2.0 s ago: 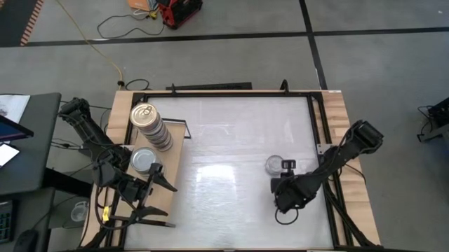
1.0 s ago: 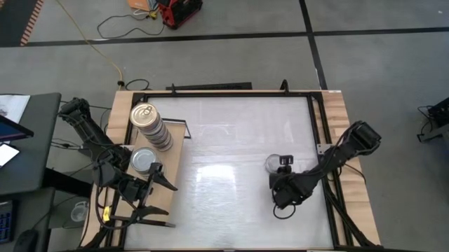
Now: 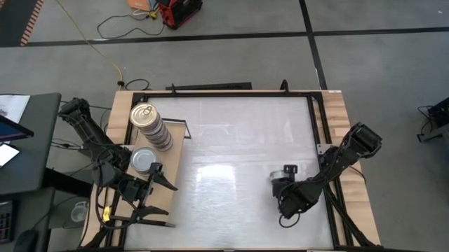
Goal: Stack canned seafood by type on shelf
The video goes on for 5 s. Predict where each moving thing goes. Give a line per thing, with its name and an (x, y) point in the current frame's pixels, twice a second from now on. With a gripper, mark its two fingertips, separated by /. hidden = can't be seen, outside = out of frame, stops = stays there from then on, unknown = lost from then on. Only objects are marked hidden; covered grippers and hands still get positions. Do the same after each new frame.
silver seafood can with green label: (279, 178) hidden (305, 170) (307, 170) (306, 169) (301, 169) (287, 165) (261, 157) (241, 154) (230, 156) (219, 157)
robot's left gripper: (176, 192)/(168, 214) (176, 192)/(168, 214) (178, 190)/(170, 212) (179, 177)/(176, 199) (177, 173)/(172, 195) (177, 165)/(175, 185) (175, 169)/(172, 190) (176, 169)/(173, 190) (189, 176)/(189, 182) (202, 179)/(200, 178) (211, 169)/(206, 165)
robot's right gripper: (281, 181)/(281, 180) (283, 186)/(283, 185) (286, 178)/(286, 168) (299, 175)/(299, 161) (308, 176)/(305, 161) (306, 172)/(303, 163) (291, 169)/(290, 162) (264, 160)/(263, 153) (240, 151)/(239, 145) (231, 152)/(228, 147) (219, 159)/(216, 155)

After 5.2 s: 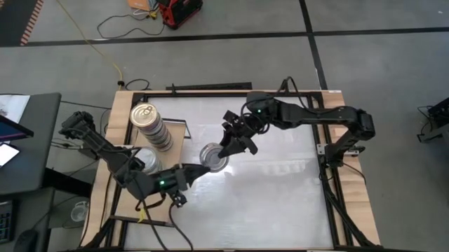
silver seafood can with green label: (214, 157) (214, 162) (212, 165) (198, 173) (168, 180) (157, 179) (150, 176) (145, 173) (145, 171) (145, 168) (145, 165)
robot's left gripper: (210, 169)/(206, 166) (213, 169)/(208, 165) (212, 169)/(210, 167) (197, 179)/(196, 180) (163, 185)/(163, 191) (145, 179)/(147, 184) (138, 177)/(140, 184) (139, 175)/(141, 182) (139, 175)/(141, 181) (140, 171)/(143, 176) (140, 170)/(142, 174)
robot's right gripper: (219, 158)/(215, 154) (219, 162)/(216, 158) (214, 159)/(211, 155) (225, 155)/(217, 144) (214, 168)/(208, 148) (195, 174)/(191, 156) (185, 177)/(182, 162) (172, 179)/(170, 165) (164, 172)/(160, 159) (156, 177)/(151, 167) (154, 166)/(150, 157)

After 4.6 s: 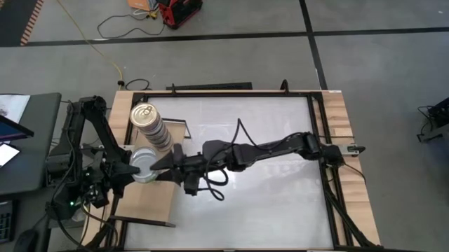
silver seafood can with green label: (145, 168) (145, 164) (145, 160) (144, 161) (145, 159) (146, 155) (145, 154) (145, 155) (146, 155) stops
robot's left gripper: (140, 171)/(143, 176) (140, 169)/(142, 173) (140, 163)/(143, 168) (137, 165)/(142, 176) (131, 169)/(135, 186) (130, 161)/(131, 183) (135, 157)/(138, 179) (137, 153)/(141, 174) (139, 163)/(143, 184) (140, 164)/(145, 184) (142, 165)/(147, 184)
robot's right gripper: (155, 178)/(150, 168) (154, 163)/(150, 154) (154, 163)/(151, 157) (153, 164)/(150, 158) (155, 162)/(152, 156) (156, 159)/(153, 153) (156, 160)/(152, 154) (155, 162)/(152, 156) (156, 155)/(153, 148) (157, 162)/(154, 155) (158, 162)/(153, 153)

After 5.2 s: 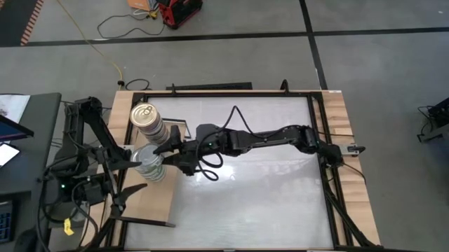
robot's left gripper: (142, 165)/(147, 184) (141, 167)/(146, 186) (146, 173)/(146, 194) (143, 171)/(147, 189) (154, 158)/(160, 169) (157, 153)/(164, 165) (150, 166)/(156, 181) (149, 166)/(155, 182) (148, 163)/(155, 180) (144, 171)/(149, 190) (138, 181)/(140, 202)
robot's right gripper: (158, 163)/(153, 152) (158, 163)/(153, 154) (158, 163)/(153, 154) (157, 164)/(153, 155) (157, 166)/(153, 156) (158, 166)/(153, 157) (157, 169)/(153, 159) (154, 169)/(150, 159) (155, 168)/(150, 158) (154, 166)/(150, 159) (153, 173)/(149, 167)

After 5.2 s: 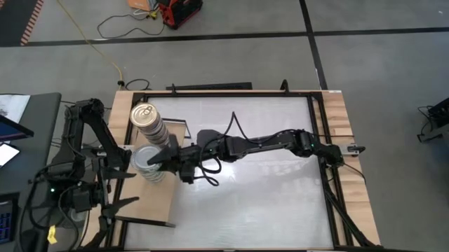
silver seafood can with green label: (147, 159) (147, 155) (147, 160) (148, 172) (149, 174) (149, 173) (148, 173) (144, 174) (139, 175) (139, 171) (141, 166)
robot's left gripper: (136, 177)/(139, 198) (132, 174)/(135, 195) (135, 189)/(141, 200) (142, 182)/(148, 191) (144, 182)/(147, 186) (144, 178)/(147, 182) (144, 179)/(146, 182) (138, 176)/(141, 180) (132, 180)/(135, 184) (133, 176)/(136, 179) (135, 171)/(137, 175)
robot's right gripper: (151, 170)/(148, 164) (149, 168)/(146, 161) (150, 169)/(147, 161) (152, 183)/(149, 177) (152, 188)/(149, 182) (153, 187)/(148, 178) (154, 193)/(146, 177) (169, 193)/(159, 175) (176, 193)/(165, 174) (180, 197)/(168, 178) (185, 193)/(173, 174)

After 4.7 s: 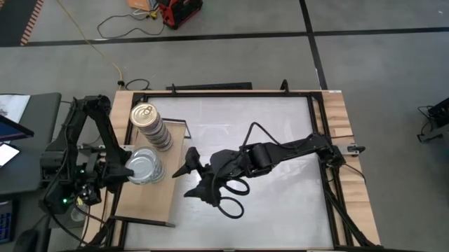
silver seafood can with green label: (140, 169) (142, 165) (144, 163) (145, 162) (145, 162) (145, 162) (145, 161) (145, 160) (147, 157) stops
robot's left gripper: (134, 174)/(136, 178) (136, 171)/(138, 174) (138, 168)/(139, 172) (140, 165)/(141, 169) (139, 165)/(141, 170) (140, 166)/(141, 172) (139, 166)/(141, 170) (140, 163)/(142, 168) (143, 162)/(144, 165) stops
robot's right gripper: (183, 196)/(171, 177) (182, 184)/(172, 165) (170, 172)/(164, 155) (170, 163)/(162, 147) (175, 141)/(167, 123) (167, 147)/(162, 128) (168, 155)/(167, 139) (167, 161)/(170, 149) (163, 161)/(167, 146) (161, 162)/(165, 147) (160, 164)/(163, 148)

